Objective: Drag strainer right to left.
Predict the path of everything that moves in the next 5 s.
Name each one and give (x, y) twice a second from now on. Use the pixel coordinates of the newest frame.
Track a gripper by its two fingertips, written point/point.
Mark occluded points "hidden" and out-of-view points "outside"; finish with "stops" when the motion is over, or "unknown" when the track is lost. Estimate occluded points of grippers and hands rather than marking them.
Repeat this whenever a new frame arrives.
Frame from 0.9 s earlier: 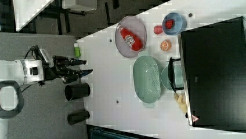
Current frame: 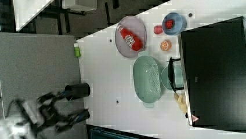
green oval strainer: (147, 79) (147, 79) (146, 80) (143, 80) (140, 81) (134, 81) (128, 83) (121, 84) (114, 82) (109, 83) (105, 83)
black robot gripper: (72, 93)/(88, 114) (123, 85)/(129, 103) (144, 82)/(145, 97) (141, 80)/(143, 95) (138, 79)/(140, 93) (133, 80)/(134, 94) (126, 81)/(127, 95) (119, 80)/(120, 94) (112, 80)/(113, 93) (109, 81)/(110, 93) (106, 82)/(107, 94)

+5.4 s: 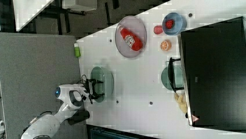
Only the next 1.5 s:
black robot gripper: (103, 82)/(105, 94) (101, 79)/(106, 95) (100, 77)/(108, 95) (98, 74)/(109, 96)

